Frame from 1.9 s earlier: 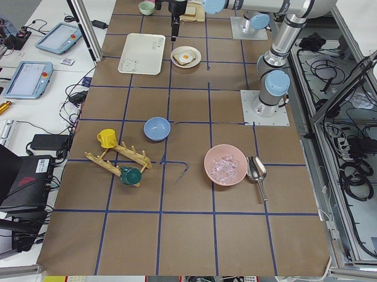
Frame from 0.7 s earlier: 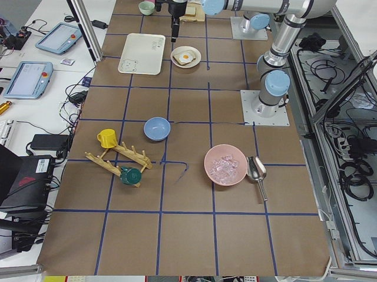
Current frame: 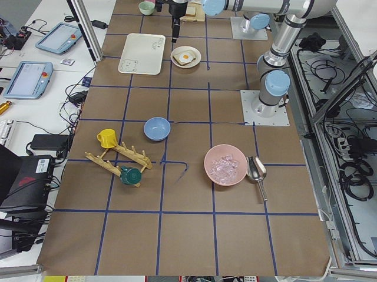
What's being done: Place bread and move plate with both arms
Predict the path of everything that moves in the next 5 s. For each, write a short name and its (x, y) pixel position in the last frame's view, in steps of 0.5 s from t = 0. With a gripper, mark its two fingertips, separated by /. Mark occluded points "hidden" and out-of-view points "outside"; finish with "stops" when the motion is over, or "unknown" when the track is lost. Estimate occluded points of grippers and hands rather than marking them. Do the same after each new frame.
robot's right gripper: outside outside outside outside outside (181, 2)/outside (180, 11)/(184, 4) (180, 14)/(184, 9) (181, 15)/(184, 10) (183, 14)/(183, 12) (184, 10)/(184, 10)

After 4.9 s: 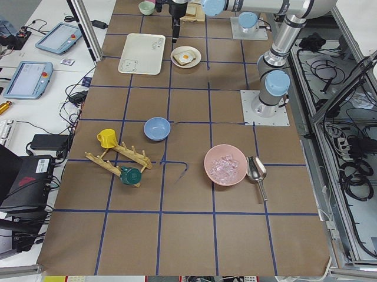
plain bread slice: (189, 11) (188, 9) (186, 15) (186, 26) (189, 40) (191, 50) (188, 54) stops
robot's left gripper: (174, 43)/(174, 31) (174, 43)/(174, 31) (174, 43)/(174, 31) (174, 44)/(174, 31) (174, 44)/(174, 31) (174, 44)/(174, 31) (174, 44)/(174, 31) (174, 44)/(174, 31) (172, 45)/(172, 32) (171, 52)/(170, 39) (178, 61)/(178, 50)
robot's right gripper: (183, 12)/(184, 12) (183, 4)/(183, 4) (177, 6)/(177, 6) (181, 24)/(182, 24) (186, 41)/(186, 40) (186, 46)/(186, 45) (183, 49)/(185, 46) (174, 43)/(182, 35) (173, 19)/(178, 11) (179, 10)/(181, 1) (182, 7)/outside

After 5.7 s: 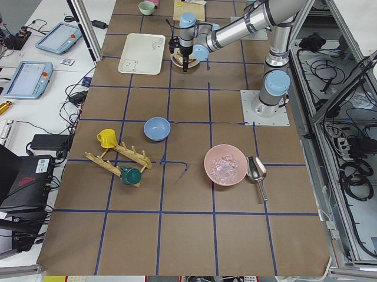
plain bread slice: (188, 55) (187, 55) (186, 56) (185, 56) (177, 49) (167, 40) (156, 41) (147, 44) (148, 46) stops
round cream plate: (186, 57) (185, 58) (184, 58) (182, 58) (176, 52) (165, 42) (155, 43) (146, 46) (146, 48) (146, 51) (147, 52)
bread slice with fried egg: (185, 58) (184, 58) (183, 59) (182, 58) (175, 52) (165, 43) (154, 44) (145, 47) (145, 49) (145, 51) (145, 52)
robot's left gripper: (186, 72)/(186, 62) (186, 73)/(185, 63) (185, 72)/(184, 68) (183, 69)/(183, 69) (177, 60)/(177, 60) (168, 52)/(167, 52) (154, 51)/(154, 51) (148, 57)/(148, 56) (148, 61)/(148, 60) (149, 61)/(148, 58) (155, 54)/(153, 43)
robot's right gripper: (184, 1)/outside outside outside outside outside outside outside stops

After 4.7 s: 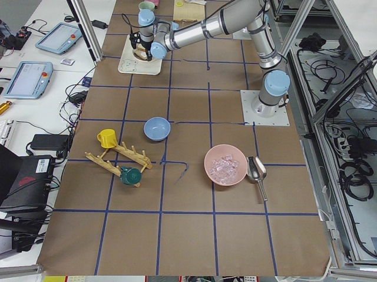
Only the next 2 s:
robot's left gripper: (150, 61)/(148, 53) (160, 47)/(158, 35) (174, 31)/(173, 19) (181, 31)/(182, 20) (182, 32)/(183, 21)

